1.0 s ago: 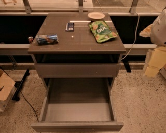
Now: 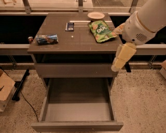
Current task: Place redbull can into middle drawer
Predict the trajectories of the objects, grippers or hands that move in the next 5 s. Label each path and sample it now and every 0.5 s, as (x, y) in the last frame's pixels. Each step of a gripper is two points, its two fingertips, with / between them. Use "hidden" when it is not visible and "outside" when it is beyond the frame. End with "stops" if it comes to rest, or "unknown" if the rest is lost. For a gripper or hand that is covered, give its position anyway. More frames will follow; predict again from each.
blue and silver Red Bull can: (47, 39) (47, 39) (47, 39) (47, 39) (47, 39) (47, 39) (47, 39) (47, 39) (46, 40) (47, 38) (52, 37)
robot gripper with yellow fingers: (114, 69)/(113, 32) (100, 63)/(101, 28) (92, 59)/(94, 27) (82, 57)/(87, 27) (72, 52)/(78, 25) (64, 48)/(71, 25) (56, 46)/(62, 25) (49, 46)/(56, 27) (45, 46)/(49, 32) (47, 42)/(49, 34) (53, 39)/(54, 32)

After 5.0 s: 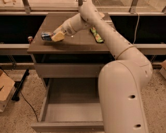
blue and silver Red Bull can: (52, 37) (61, 44) (70, 52) (74, 74) (77, 85) (78, 91) (79, 93) (79, 96) (81, 99) (84, 103) (87, 106)
robot gripper with yellow fingers: (53, 39)/(54, 32) (62, 47)/(63, 39) (72, 56)/(73, 46) (76, 76)/(77, 67) (78, 88)/(79, 79) (79, 94)/(80, 86) (79, 96)/(81, 89) (79, 98)/(81, 91) (80, 101)/(83, 95) (84, 104)/(86, 99) (87, 108)/(89, 103)

